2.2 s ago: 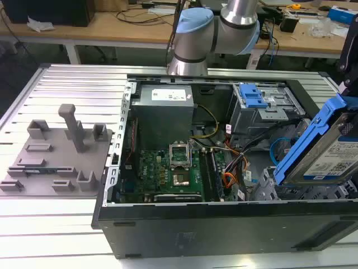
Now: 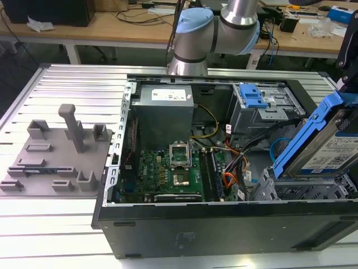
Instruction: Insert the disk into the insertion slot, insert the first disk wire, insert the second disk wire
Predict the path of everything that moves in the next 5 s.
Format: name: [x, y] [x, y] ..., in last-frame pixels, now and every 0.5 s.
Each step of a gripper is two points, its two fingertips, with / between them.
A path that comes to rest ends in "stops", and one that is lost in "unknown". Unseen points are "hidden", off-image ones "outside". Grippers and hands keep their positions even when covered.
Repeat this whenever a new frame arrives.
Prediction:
hard disk in blue caddy: [330, 140] [330, 139] [329, 138] [329, 137] [328, 136] [325, 132] [326, 132] [325, 133] [323, 134] stops
gripper: [336, 112]/[348, 128] [337, 113]/[349, 129] [336, 113]/[348, 130] [335, 113]/[348, 129] [333, 109]/[344, 125] [329, 105]/[340, 120] [330, 105]/[342, 120] [329, 107]/[340, 122] [326, 108]/[337, 123] stops

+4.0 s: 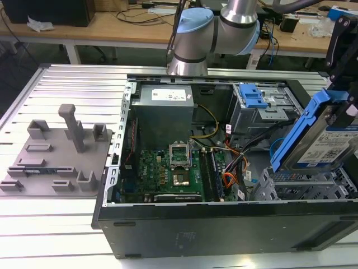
hard disk in blue caddy: [323, 134] [323, 135] [323, 136] [323, 136] [323, 137] [323, 138] [321, 140] [320, 142] [318, 144] [314, 152] [309, 159]
gripper: [326, 108]/[337, 123] [325, 109]/[336, 124] [325, 109]/[336, 124] [326, 110]/[337, 125] [326, 111]/[337, 126] [325, 113]/[336, 128] [324, 115]/[334, 130] [323, 117]/[333, 131] [321, 119]/[331, 134] [318, 123]/[328, 137] [315, 127]/[324, 142]

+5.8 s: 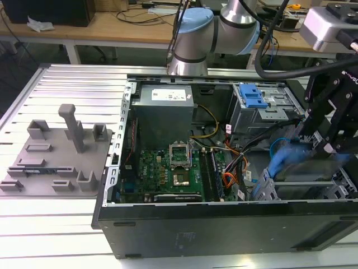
hard disk in blue caddy: [302, 171] [296, 183] stops
gripper: [307, 136]/[317, 153] [304, 131]/[321, 159] [304, 131]/[321, 159] [304, 131]/[321, 159] [304, 131]/[321, 159] [302, 129]/[318, 155] [304, 135]/[324, 159] [314, 139]/[336, 163] [316, 140]/[338, 164] [307, 134]/[326, 156] [300, 125]/[317, 144]

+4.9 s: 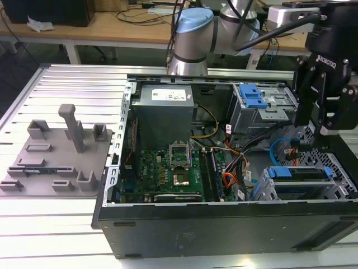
gripper: [301, 126]/[318, 145] [308, 125]/[326, 143] [306, 128]/[323, 145] [303, 126]/[318, 143] [301, 129]/[316, 144] [301, 135]/[314, 148] [302, 137]/[315, 150] [299, 135]/[311, 147] [300, 137]/[313, 148] stops

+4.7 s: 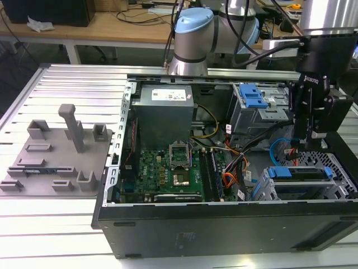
gripper: [299, 138]/[312, 149] [301, 139]/[313, 149] [299, 139]/[312, 150] [299, 140]/[311, 150] [301, 142]/[309, 149] [300, 141]/[308, 148] [301, 141]/[309, 148] [301, 142]/[309, 149] [301, 142]/[309, 149] [303, 144]/[306, 147] [304, 145]/[305, 147]

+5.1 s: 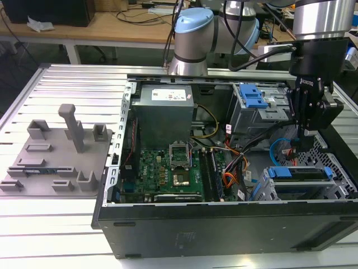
black disk power connector: [303, 149] [303, 149] [303, 150] [303, 152] [300, 149] [297, 146] [293, 144] [292, 144] [298, 149] [302, 152] [304, 155]
gripper: [304, 145]/[305, 147] [306, 145]/[308, 147] [304, 146]/[306, 148] [306, 149]/[308, 151] [302, 146]/[303, 148] [298, 141]/[299, 143] [296, 137]/[297, 139] [298, 136]/[299, 138] [306, 146]/[307, 149] [309, 152]/[311, 155] [310, 152]/[312, 155]

